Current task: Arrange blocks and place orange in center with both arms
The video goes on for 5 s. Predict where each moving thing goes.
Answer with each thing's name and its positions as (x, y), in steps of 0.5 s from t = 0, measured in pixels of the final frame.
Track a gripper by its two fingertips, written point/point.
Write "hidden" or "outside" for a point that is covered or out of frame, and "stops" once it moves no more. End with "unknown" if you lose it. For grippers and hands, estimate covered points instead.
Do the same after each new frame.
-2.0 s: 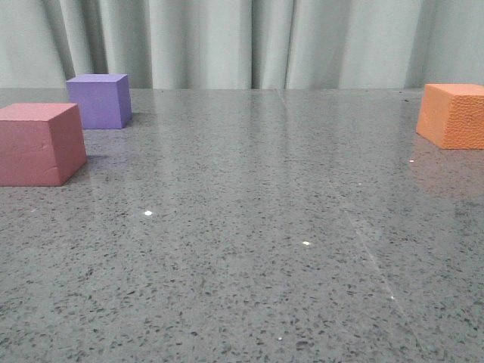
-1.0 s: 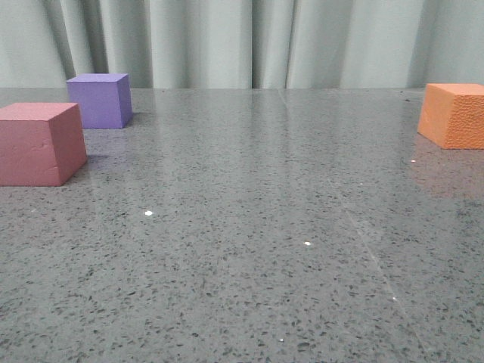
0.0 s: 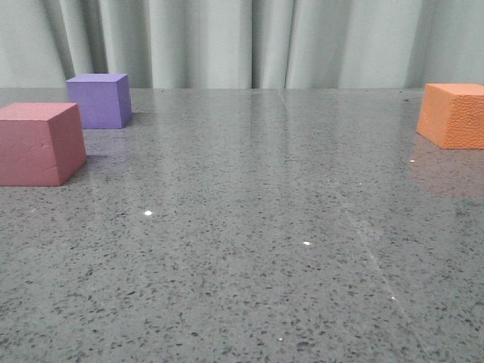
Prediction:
orange foam block: (461, 116) (461, 116) (461, 116) (461, 116) (462, 116) (440, 103) (381, 70) (304, 83) (262, 120) (257, 122) (257, 122)
robot's right gripper: outside outside outside (453, 67)/outside (436, 114)/outside (442, 117)/outside (393, 64)/(436, 65) (269, 75)/(310, 84) (243, 116)/(284, 125) (229, 102)/(284, 115) outside

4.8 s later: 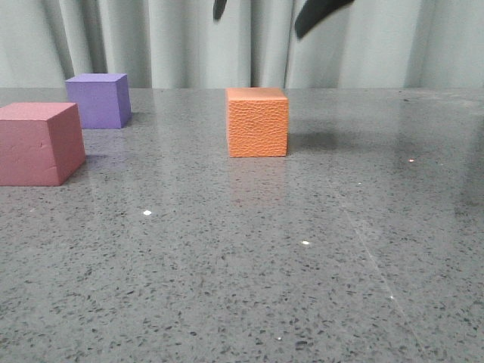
robot's right gripper: (233, 34)/(291, 49) outside outside outside outside outside outside stops

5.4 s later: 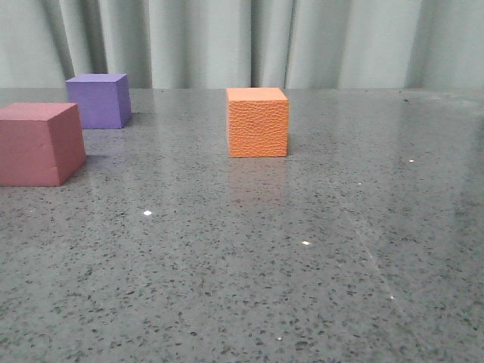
orange foam block: (257, 122) (257, 122) (257, 122) (257, 122) (257, 122) (257, 122) (238, 90) (213, 51) (134, 25) (75, 43) (53, 85)
robot's left gripper: outside outside outside (205, 41)/(266, 30) (213, 72)/(271, 63) (226, 101)/(284, 96) (229, 107)/(275, 103) (227, 79)/(265, 78) outside (36, 42)/(77, 43) (36, 70)/(75, 68)

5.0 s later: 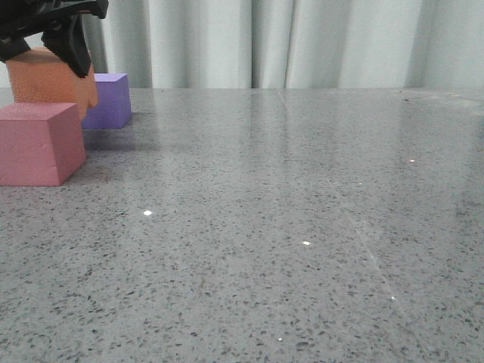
orange foam block: (53, 85) (63, 103) (68, 112) (70, 115) stops
robot's left gripper: (36, 70)/(75, 68) (51, 93)/(88, 91) (58, 104)/(94, 102) (58, 105)/(94, 103) (40, 100)/(103, 96) outside outside outside outside outside outside

